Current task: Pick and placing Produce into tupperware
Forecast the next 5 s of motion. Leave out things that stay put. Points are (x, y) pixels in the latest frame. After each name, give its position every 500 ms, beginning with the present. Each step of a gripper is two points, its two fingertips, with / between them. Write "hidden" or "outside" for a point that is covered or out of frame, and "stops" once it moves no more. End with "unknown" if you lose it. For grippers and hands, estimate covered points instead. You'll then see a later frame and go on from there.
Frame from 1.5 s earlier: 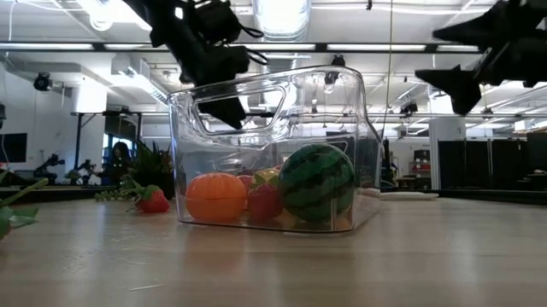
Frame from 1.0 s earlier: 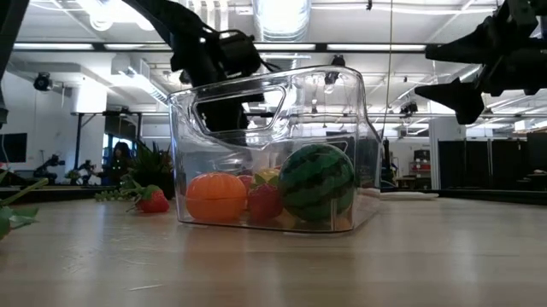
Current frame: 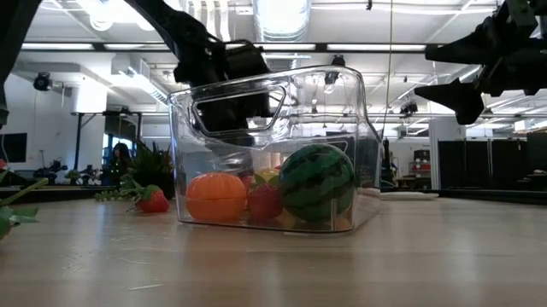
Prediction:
large red toy fruit: (246, 188) (246, 188) (246, 188) (259, 148) (274, 96) hidden (293, 168) stops
robot's left gripper: (250, 175)/(244, 175) (251, 184)/(246, 187) (249, 182)/(245, 187) (251, 145)/(249, 147) (270, 74)/(265, 59) (289, 83)/(291, 55) (221, 101)/(204, 102) (223, 159)/(205, 165) (218, 185)/(199, 191) (225, 185)/(207, 191) (218, 191)/(201, 196)

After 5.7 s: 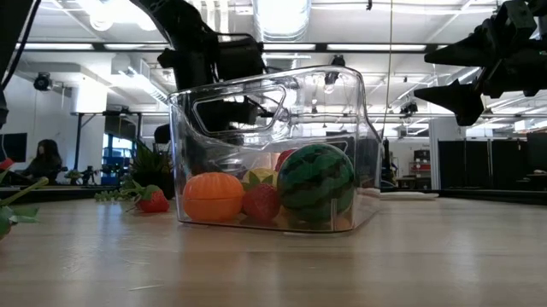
large red toy fruit: (293, 168) (295, 160) (296, 152) (290, 158) (284, 165) stops
robot's left gripper: (220, 184)/(211, 188) (242, 78)/(237, 70) (264, 76)/(258, 53) (204, 117)/(207, 108) (197, 173)/(204, 170) (191, 192)/(196, 195) (217, 166)/(219, 168) (217, 178)/(209, 183) (213, 183)/(207, 189) (218, 184)/(215, 189) (210, 191)/(206, 197)

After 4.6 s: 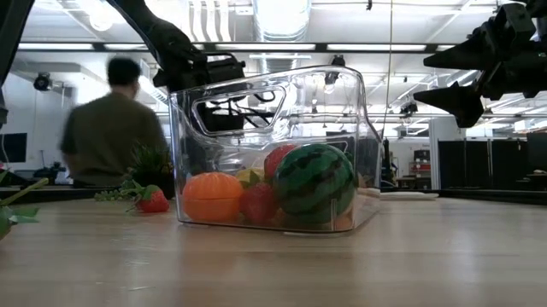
small dark red fruit: (147, 200) (147, 200) (147, 200) (147, 200) (147, 200) (147, 200) (147, 200) (147, 200) (147, 200) (147, 200) (175, 147)
robot's left gripper: (215, 186)/(212, 191) (208, 194)/(203, 199) (213, 193)/(211, 197) (210, 196)/(209, 198) (216, 173)/(215, 173) (248, 76)/(246, 66) (248, 87)/(246, 59) (150, 148)/(118, 153) (155, 185)/(127, 192) (147, 203)/(128, 206) (148, 204)/(140, 206)

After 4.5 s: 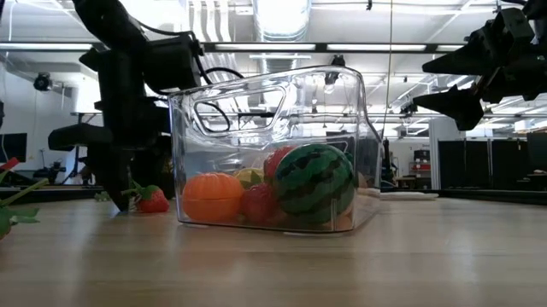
small dark red fruit: (147, 200) (175, 147) (204, 95) (227, 54) hidden hidden hidden hidden hidden hidden hidden
strawberry with green leaves: (154, 200) (154, 200) (154, 200) (155, 200) (155, 200) (155, 200) (155, 200) (162, 201) (172, 202) stops
robot's left gripper: (147, 203)/(128, 206) (148, 204)/(140, 206) (145, 168)/(139, 169) (239, 71)/(235, 68) (266, 92)/(261, 84) (176, 121)/(158, 116) (161, 165)/(149, 162) (159, 186)/(143, 188) (174, 182)/(159, 186) (185, 181)/(177, 181) (186, 191)/(182, 192)

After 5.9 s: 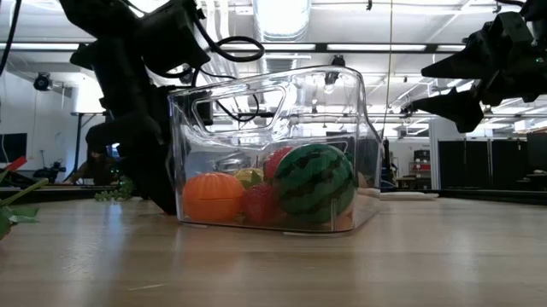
strawberry with green leaves: (175, 204) hidden (264, 58) (260, 95) (256, 132) (251, 169) stops
small red strawberry: hidden hidden hidden hidden hidden hidden hidden hidden hidden (67, 123) (196, 40)
robot's left gripper: (180, 207)/(174, 211) (200, 130)/(197, 133) (270, 63)/(267, 48) (235, 63)/(232, 31) (69, 97)/outside (28, 166)/outside (27, 198)/outside (14, 223)/outside outside (43, 132)/(15, 131) (216, 30)/(215, 23)

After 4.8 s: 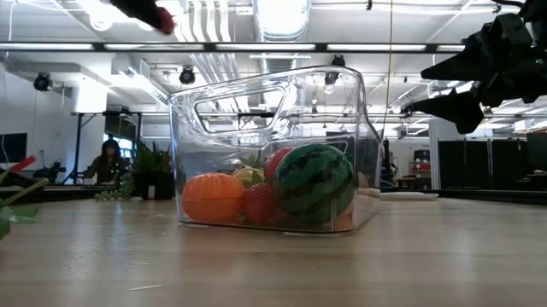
small red strawberry: (161, 20) (248, 70) (258, 125) (266, 169) stops
strawberry with long green stem: (3, 220) (3, 220) (3, 220) (3, 220) (3, 220) (3, 220) (1, 219) (1, 217) (10, 201) (25, 175) (112, 67)
robot's left gripper: (167, 32)/(162, 27) (249, 77)/(249, 70) (218, 81)/(209, 62) (54, 87)/(16, 55) (8, 155)/outside (9, 154)/outside (10, 180)/outside (11, 212)/outside (22, 222)/outside (1, 225)/outside (113, 65)/(99, 60)

